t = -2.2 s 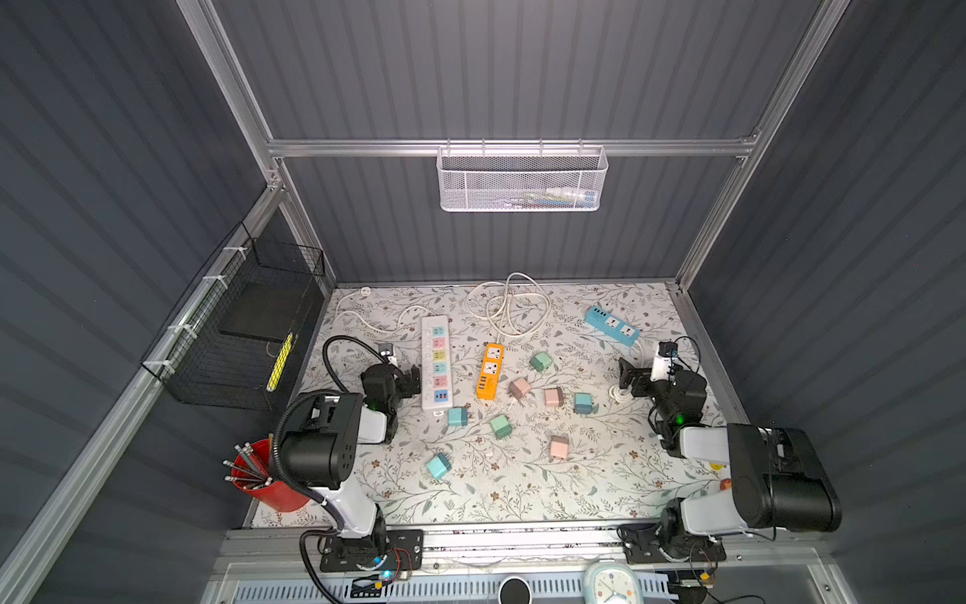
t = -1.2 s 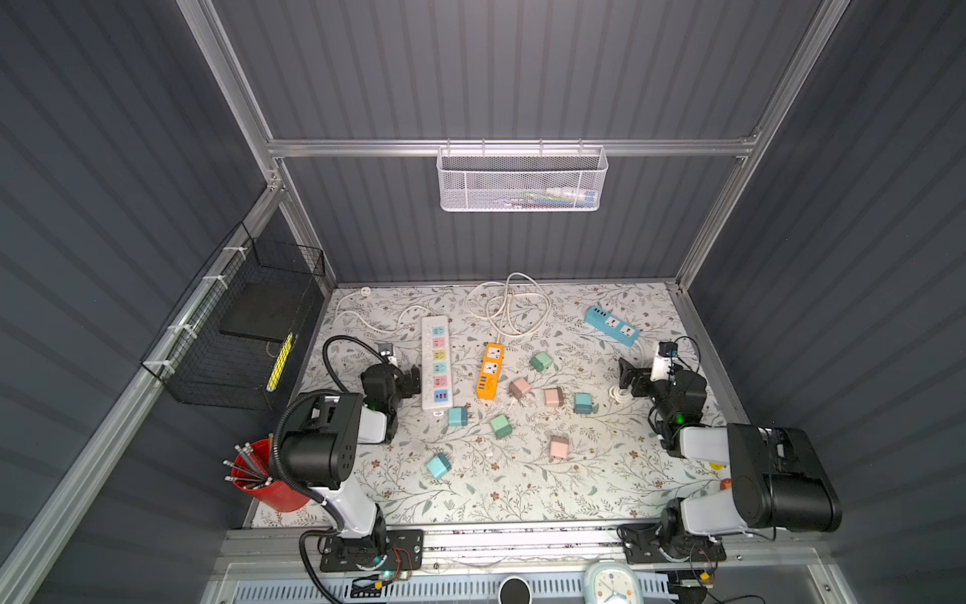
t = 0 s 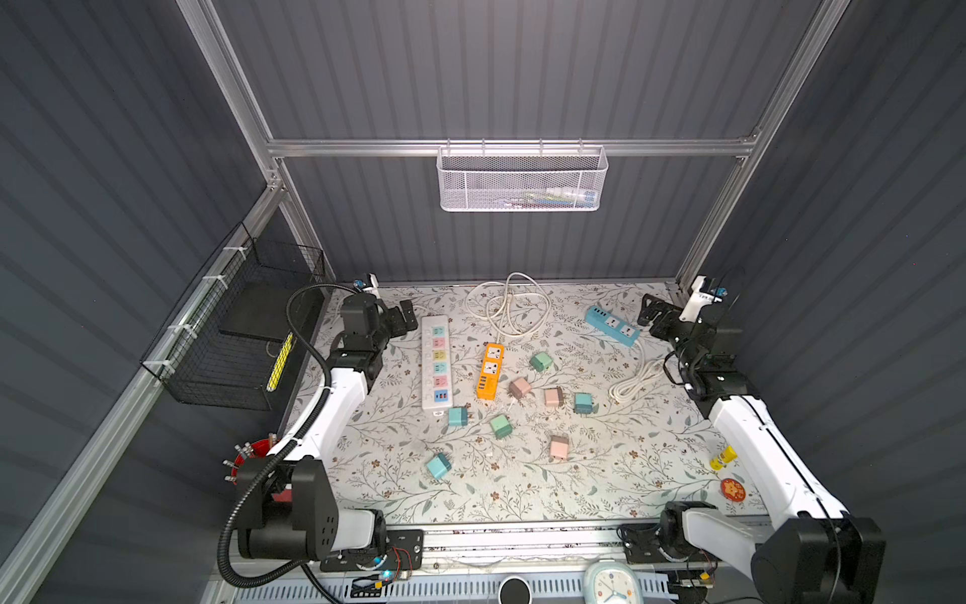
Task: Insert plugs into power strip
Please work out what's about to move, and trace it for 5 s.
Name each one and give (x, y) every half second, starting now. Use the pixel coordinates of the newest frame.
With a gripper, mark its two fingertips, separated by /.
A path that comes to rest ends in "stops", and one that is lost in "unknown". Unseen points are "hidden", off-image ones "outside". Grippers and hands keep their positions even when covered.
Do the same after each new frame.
robot's left gripper: (374, 312)/(411, 303) (401, 331)/(429, 318) (398, 349)/(425, 332) (402, 391)/(433, 376) (399, 416)/(431, 400) (407, 405)/(439, 391) (418, 422)/(453, 415) (418, 457)/(458, 452) (436, 474)/(475, 473) (478, 460)/(517, 461) (488, 432)/(527, 439)
robot's right gripper: (643, 298)/(678, 311) (604, 327)/(635, 339) (565, 353)/(595, 356) (501, 354)/(536, 353) (482, 361)/(516, 359) (478, 363)/(511, 361) (493, 370)/(526, 365) (503, 361)/(538, 355) (519, 369)/(555, 362) (532, 372)/(569, 366) (547, 372)/(585, 369)

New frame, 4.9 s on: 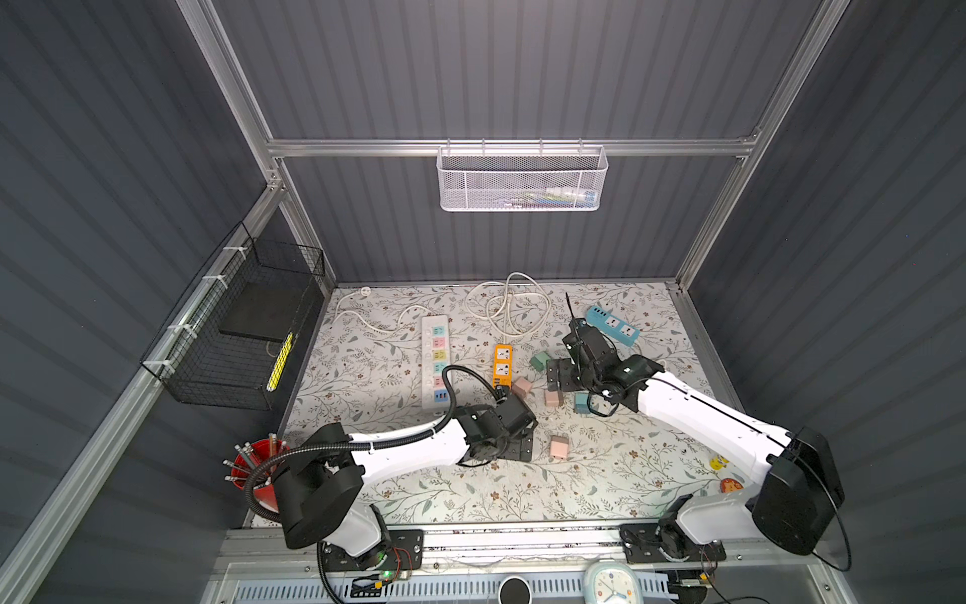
teal cube plug: hidden (472, 442) hidden hidden hidden hidden hidden (515, 406) stops
robot's left gripper: (488, 441)/(527, 445) (470, 425)/(508, 435) (468, 437)/(504, 449) (459, 445)/(492, 455) (464, 445)/(488, 452) (466, 445)/(483, 450) (478, 432)/(494, 438) (501, 410)/(516, 418) (511, 405)/(524, 416) stops
robot's right gripper: (547, 372)/(585, 369) (547, 371)/(585, 369) (549, 373)/(587, 372) (548, 374)/(584, 373) (544, 381)/(569, 379) (539, 383)/(563, 380) (539, 383)/(563, 380) (536, 382)/(556, 380) (524, 392)/(539, 390) (517, 397)/(528, 397) (517, 402)/(527, 402)

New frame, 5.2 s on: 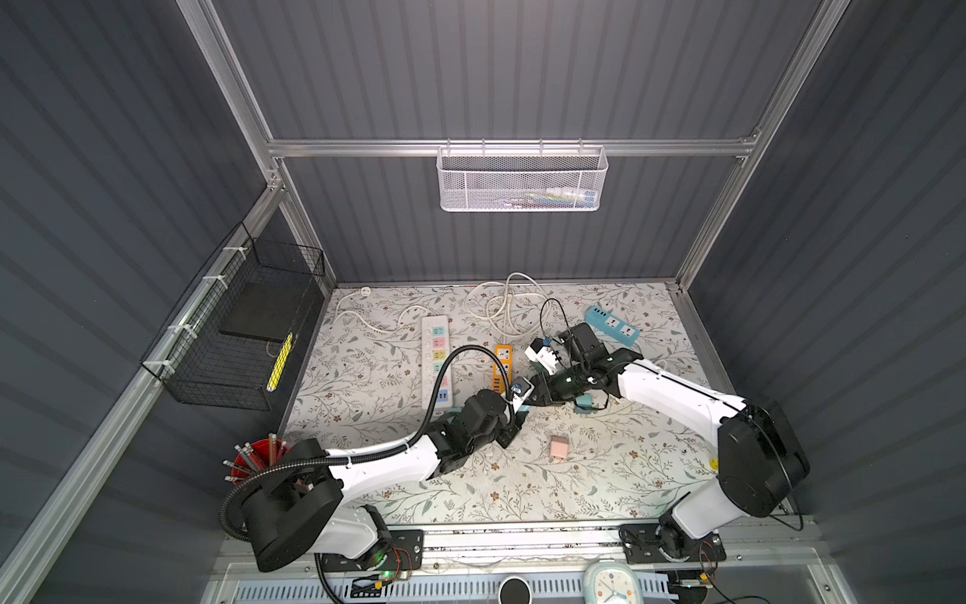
white power strip: (436, 362) (436, 362) (436, 362) (436, 362) (436, 362) (436, 362) (435, 367) (431, 379) (426, 392) (445, 402) (461, 407)
teal cube plug: (522, 406) (523, 406) (526, 403) (534, 388) (540, 375) (544, 369) stops
teal cube plug: (457, 415) (457, 415) hidden hidden hidden hidden (458, 416) (458, 418) (459, 419) (475, 422) (490, 425)
robot's left gripper: (515, 401)/(527, 413) (514, 402)/(526, 414) (508, 394)/(526, 412) (483, 372)/(515, 389) (428, 337)/(466, 338) (418, 349)/(453, 346) (420, 359)/(454, 357) (421, 366)/(452, 365) (411, 390)/(440, 388) (430, 412)/(460, 407) (451, 411)/(481, 407)
robot's right gripper: (517, 402)/(526, 402) (518, 403)/(525, 403) (521, 400)/(528, 400) (532, 381)/(540, 380) (540, 370)/(549, 369) stops

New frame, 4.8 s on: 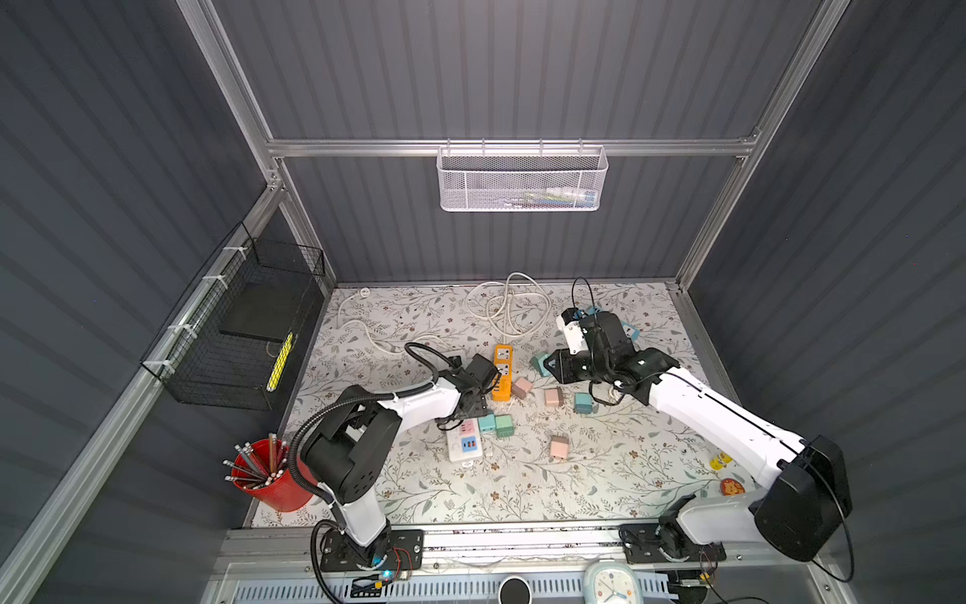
teal cube plug: (548, 365) (539, 364) (517, 360) (494, 355) hidden hidden hidden hidden hidden hidden hidden
robot's left gripper: (446, 411)/(475, 407) (451, 413)/(485, 409) (421, 383)/(458, 372) (389, 395)/(425, 376) (388, 396)/(422, 374) (392, 397)/(423, 373) stops
robot's right gripper: (544, 365)/(553, 363) (536, 362)/(545, 361) (512, 358)/(521, 357) (481, 351)/(490, 350) (463, 352)/(472, 351) (458, 360)/(467, 358) (456, 361)/(465, 360) (455, 362)/(464, 361) (458, 362)/(468, 361) (457, 363)/(466, 362) (451, 371)/(472, 367)

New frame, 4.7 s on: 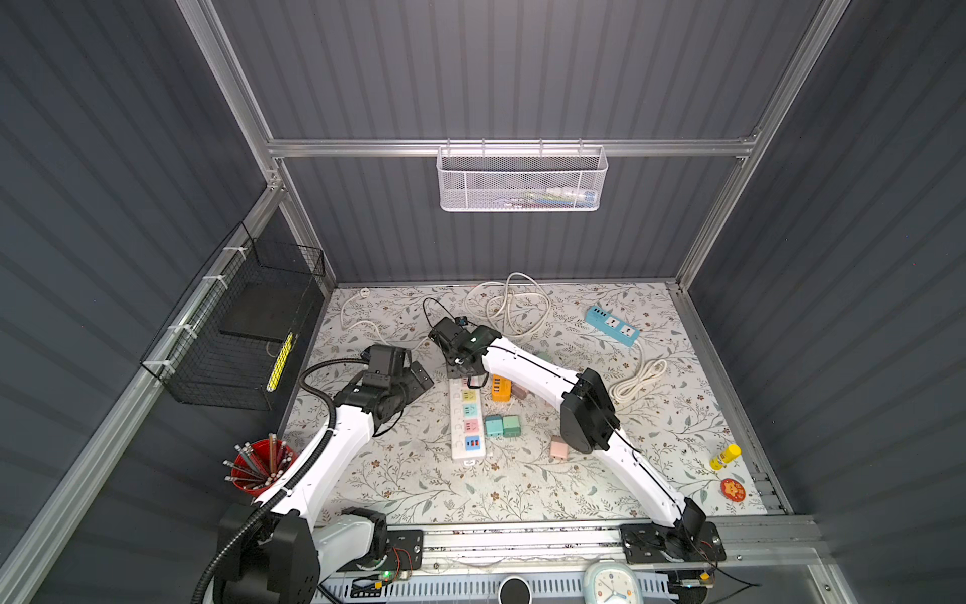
robot's left gripper: (393, 401)/(424, 377) (393, 401)/(424, 377) (394, 400)/(425, 376) (394, 400)/(425, 376) (400, 392)/(432, 371) (438, 390)/(470, 382) (439, 390)/(471, 381) (442, 390)/(474, 382) (443, 387)/(475, 379) (444, 379)/(477, 371) (469, 382)/(501, 381)
robot's right gripper: (457, 368)/(470, 367) (450, 356)/(473, 353) (461, 344)/(484, 341) (464, 355)/(485, 353) (472, 348)/(495, 344) (513, 398)/(538, 392) (503, 417)/(528, 411) (504, 424)/(527, 418) (519, 425)/(539, 422) (512, 428)/(535, 428) (518, 412)/(541, 413)

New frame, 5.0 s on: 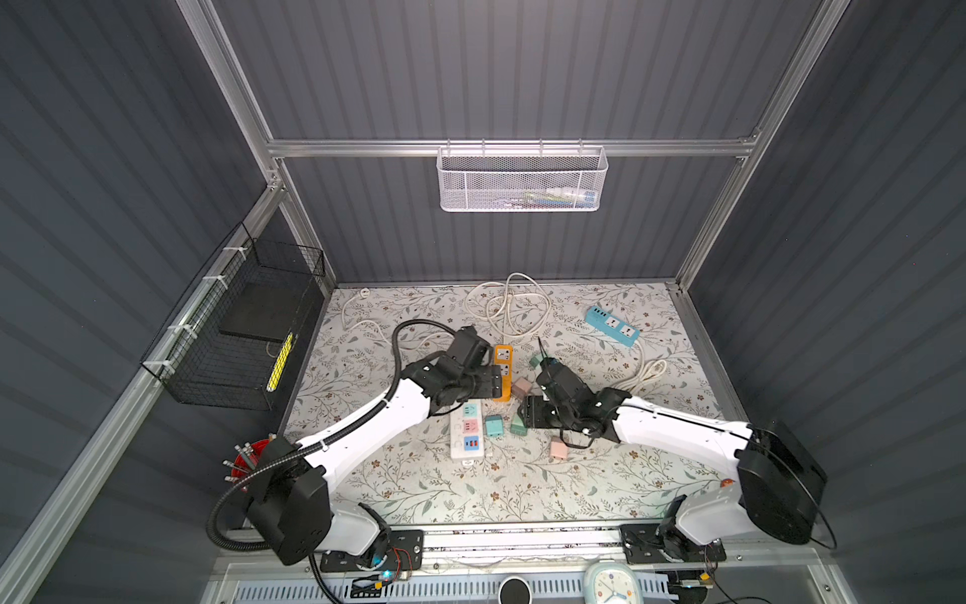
green cube plug: (519, 426) (519, 426) hidden hidden hidden hidden (539, 411) stops
robot's left gripper: (469, 382)/(501, 381) (493, 399)/(519, 403) (509, 420)/(537, 432) (506, 426)/(531, 437) (510, 425)/(528, 434) (516, 422)/(531, 430) (529, 408)/(542, 419) (535, 405)/(548, 417) stops
robot's right gripper: (518, 412)/(541, 413) (565, 403)/(589, 406) (574, 396)/(592, 398) (575, 399)/(593, 402) (575, 398)/(592, 401) (575, 398)/(592, 400) (559, 395)/(574, 396) (542, 404)/(555, 405) (537, 405)/(548, 406) stops

